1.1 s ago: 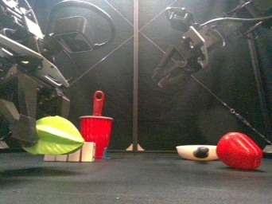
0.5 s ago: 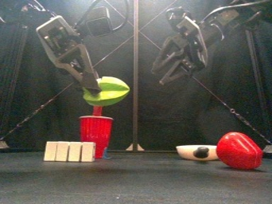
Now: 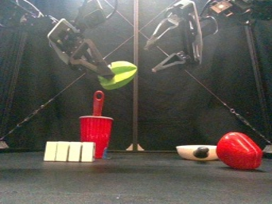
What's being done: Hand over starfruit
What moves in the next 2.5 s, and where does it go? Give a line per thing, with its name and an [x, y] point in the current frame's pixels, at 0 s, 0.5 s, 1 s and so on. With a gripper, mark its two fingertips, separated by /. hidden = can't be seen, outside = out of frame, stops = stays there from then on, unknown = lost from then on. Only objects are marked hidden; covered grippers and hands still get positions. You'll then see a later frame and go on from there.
green starfruit: [118, 75] [122, 70] stops
left gripper: [112, 77]/[105, 78] [119, 69]/[109, 77] [120, 68]/[110, 77] [122, 67]/[111, 78] stops
right gripper: [146, 48]/[153, 71] [137, 60]/[139, 73] [132, 61]/[136, 73] [126, 62]/[132, 73] [125, 63]/[130, 72] [125, 64]/[130, 72]

